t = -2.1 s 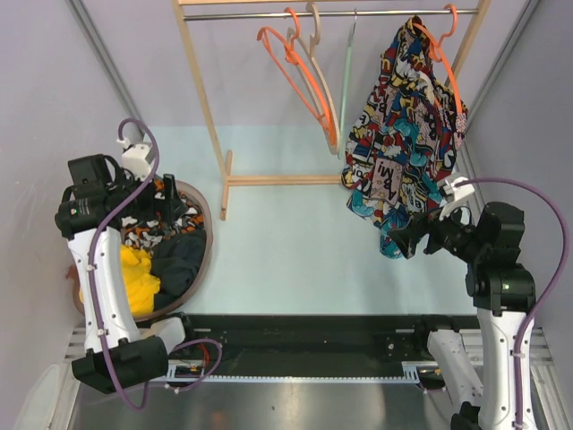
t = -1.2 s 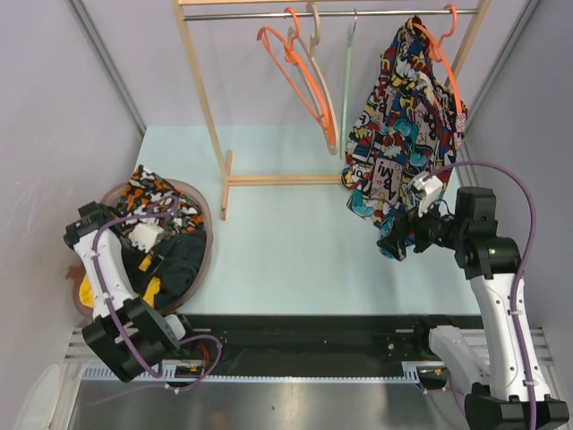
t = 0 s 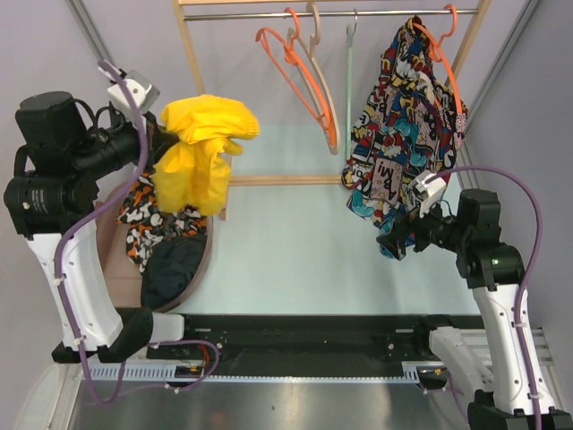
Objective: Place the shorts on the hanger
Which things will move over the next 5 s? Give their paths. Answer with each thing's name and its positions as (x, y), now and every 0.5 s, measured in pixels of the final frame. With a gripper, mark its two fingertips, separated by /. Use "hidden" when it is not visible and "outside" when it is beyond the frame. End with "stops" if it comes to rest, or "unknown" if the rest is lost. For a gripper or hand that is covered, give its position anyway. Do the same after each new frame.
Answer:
yellow shorts: (201, 150) (261, 221) (277, 274) (277, 274) (276, 268) (273, 254) (272, 265) (273, 271) (287, 259) (305, 251) (309, 275)
robot's left gripper: (177, 135)/(177, 135) (240, 193)/(244, 206) (253, 213)/(256, 247) (330, 243)/(320, 272) (314, 243)/(314, 243) (265, 204)/(265, 204) (257, 223)/(257, 223) (247, 243)/(247, 243) (255, 217)/(255, 217) (255, 229)/(253, 244) (288, 290)/(274, 315)
robot's right gripper: (378, 237)/(402, 218) (379, 239)/(404, 219) (374, 244)/(397, 225) (379, 235)/(405, 223) (381, 234)/(408, 222) (356, 244)/(375, 223) (332, 264)/(344, 235) (316, 254)/(317, 253) (370, 203)/(370, 203) (356, 251)/(356, 251) (356, 273)/(356, 273)

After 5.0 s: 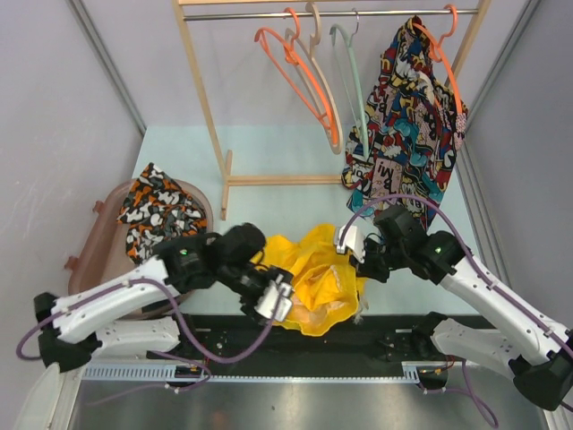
yellow shorts: (309, 277) (306, 275) (301, 283) (290, 295) (287, 292) (286, 286) (293, 275) (315, 255) (318, 257) (324, 253) (327, 247)
robot's left gripper: (293, 294)/(278, 318) (303, 327)/(296, 336) (235, 317)/(235, 317) (230, 317)/(230, 317) (232, 310)/(232, 310) (232, 310)/(232, 310) (242, 299)/(242, 299) (257, 233)/(254, 254) (259, 232)/(267, 257) (283, 275)/(286, 302) (312, 277)/(322, 300)
robot's right gripper: (356, 273)/(356, 273) (356, 271)/(356, 269) (361, 291)/(365, 258) (339, 306)/(336, 277) (342, 339)/(325, 309) (319, 333)/(314, 326) (354, 235)/(354, 235) (380, 221)/(380, 221) (380, 220)/(380, 220) (386, 215)/(386, 215) (389, 213)/(389, 213)

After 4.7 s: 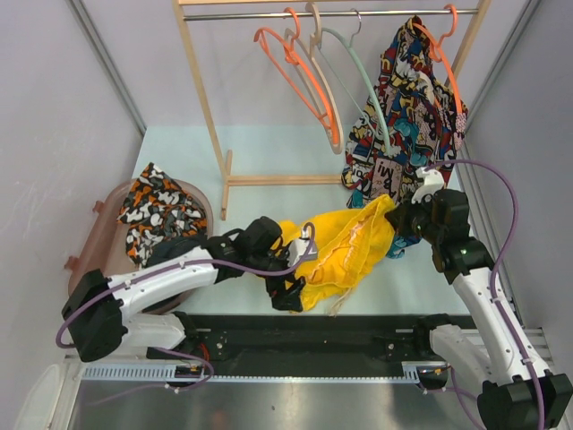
yellow shorts: (328, 251) (326, 244) (326, 227) (324, 234) (319, 257) stops
robot's left gripper: (297, 283)/(302, 309) (315, 269)/(315, 269) (268, 191)/(268, 191) (255, 196)/(255, 196) (265, 254)/(265, 254) (264, 251)/(264, 254) (265, 249)/(268, 255) (252, 203)/(265, 235) (245, 184)/(262, 217) (240, 182)/(259, 214) (239, 187)/(258, 219)
robot's right gripper: (388, 214)/(388, 214) (390, 211)/(390, 211) (399, 180)/(399, 180) (389, 174)/(389, 174) (358, 252)/(358, 252) (365, 247)/(366, 245) (364, 256)/(369, 249) (375, 242)/(397, 214) (379, 165)/(410, 140) (372, 110)/(400, 94) (373, 102)/(375, 100)

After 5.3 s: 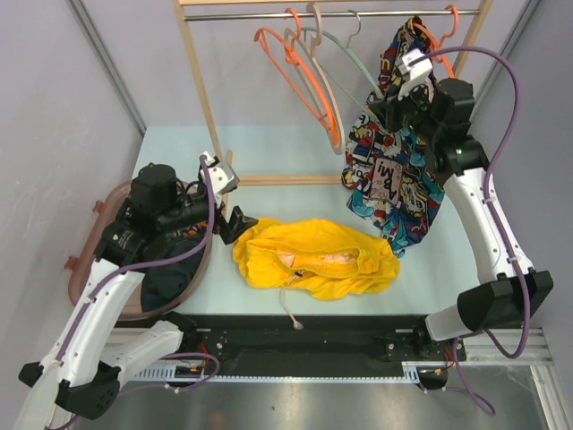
pale green hanger: (355, 77) (360, 66) (378, 117) (383, 188) (336, 245) (328, 253) (328, 252) (329, 251) stops
robot's left gripper: (238, 188)/(257, 219) (238, 189)/(258, 219) (241, 197)/(262, 223) (245, 205)/(264, 229) (253, 214)/(260, 245) (271, 248)/(271, 253) (271, 253)/(271, 255) (269, 246)/(270, 260) (259, 238)/(258, 258) (255, 249)/(251, 261) (254, 258)/(254, 258)
robot's right gripper: (372, 104)/(374, 102) (378, 96)/(380, 95) (394, 127)/(396, 126) (413, 211)/(416, 210) (388, 267)/(389, 264) (378, 268)/(379, 265) (344, 274)/(344, 246) (328, 248)/(328, 245) (350, 247)/(350, 244) (343, 242)/(344, 239) (338, 246)/(338, 243)

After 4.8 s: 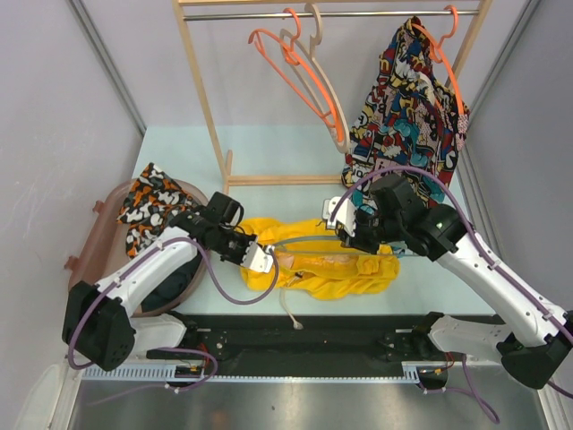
pale green hanger: (332, 246) (330, 249) (328, 248) (327, 250) (328, 249) (327, 248) (324, 246) (323, 248) (324, 250) (321, 227) (318, 216)
robot's left gripper: (254, 256)/(253, 257) (253, 259)/(253, 259) (259, 258)/(259, 258) (251, 248)/(244, 266) (249, 255)/(249, 255) (259, 236)/(253, 256) (262, 241)/(260, 254) (272, 245)/(272, 255) (266, 255)/(266, 258) (267, 247)/(268, 249) (267, 240)/(268, 243)
robot's right gripper: (342, 243)/(342, 241) (329, 246)/(329, 243) (315, 247)/(315, 244) (319, 246)/(319, 243) (320, 247)/(320, 245) (314, 245)/(314, 243) (314, 244)/(314, 242) (315, 244)/(315, 241) (330, 241)/(341, 211) (370, 259)/(379, 234) (344, 280)/(353, 252)

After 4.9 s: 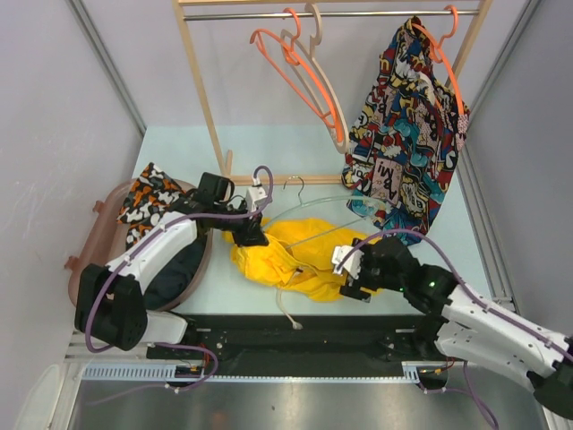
yellow shorts: (311, 259) (313, 260) (314, 260) (314, 259) (314, 260) (316, 259) (316, 256) (314, 257) (312, 256) (313, 256) (331, 245)
pale green hanger: (319, 216) (314, 213) (310, 231) (308, 238) (309, 236) (312, 231) (311, 226) (310, 226) (309, 227) (311, 228) (357, 213)
robot's left gripper: (267, 240)/(268, 243) (260, 236)/(261, 238) (253, 244)/(254, 248) (247, 243)/(247, 246) (247, 240)/(247, 243) (256, 230)/(256, 234) (249, 223)/(250, 226) (253, 225)/(254, 228) (251, 220)/(251, 224) (258, 219)/(258, 223) (263, 191)/(268, 226)
robot's right gripper: (346, 285)/(353, 256) (368, 242)/(369, 241) (381, 234)/(381, 234) (382, 234)/(382, 234) (388, 235)/(388, 235) (387, 227)/(387, 227) (397, 221)/(397, 221) (381, 221)/(384, 219) (361, 220)/(376, 198) (327, 237)/(329, 222) (359, 222)/(360, 220)

